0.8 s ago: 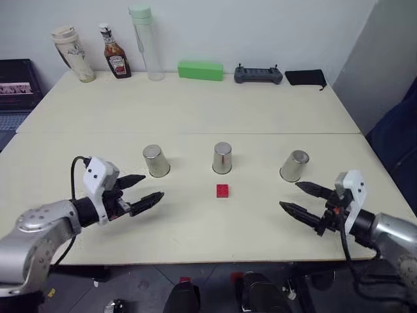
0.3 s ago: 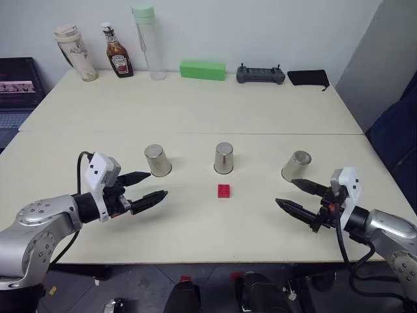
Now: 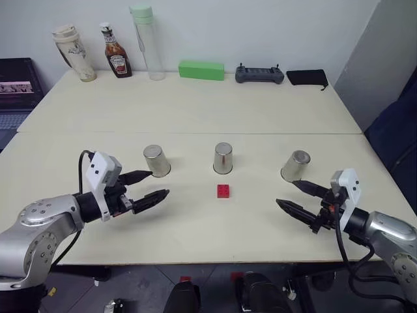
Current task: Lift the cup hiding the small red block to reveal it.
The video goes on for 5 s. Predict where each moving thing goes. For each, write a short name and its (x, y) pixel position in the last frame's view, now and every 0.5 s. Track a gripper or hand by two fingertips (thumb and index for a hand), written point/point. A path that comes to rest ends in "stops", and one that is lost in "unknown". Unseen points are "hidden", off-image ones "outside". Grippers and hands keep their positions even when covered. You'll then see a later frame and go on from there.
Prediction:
small red block: (223, 191) (223, 191) (223, 191) hidden hidden hidden hidden hidden hidden hidden (160, 164)
steel cup: (223, 158) (223, 158) (223, 168) (224, 173) (217, 158) (183, 159) (156, 159) (157, 159) (158, 159) (157, 159) (143, 147)
steel cup: (157, 160) (157, 160) (157, 160) (157, 160) (164, 160) (197, 161) (224, 161) stops
left gripper: (153, 172)/(169, 190) (154, 173)/(171, 191) (155, 173)/(171, 191) (155, 172)/(171, 191) (156, 173)/(172, 192) (155, 172)/(171, 191) (151, 170)/(167, 189) (145, 163)/(166, 175) (143, 154)/(166, 162) (144, 153)/(168, 156) (132, 145)/(155, 145)
right gripper: (292, 182)/(276, 200) (292, 183)/(276, 201) (293, 183)/(277, 201) (293, 182)/(277, 200) (293, 181)/(276, 198) (292, 180)/(276, 198) (292, 180)/(275, 198) (271, 177)/(258, 203) (255, 175)/(246, 205) (259, 174)/(247, 204) (260, 173)/(248, 203)
hand on the left: outside outside (254, 156)/(225, 152) (235, 177)/(213, 180) (226, 166)/(207, 165) (191, 169)/(174, 165) (166, 171)/(143, 157) outside outside outside outside
hand on the right: outside outside outside outside (306, 86)/(307, 102) (253, 126)/(256, 141) (208, 155)/(214, 171) outside outside outside outside

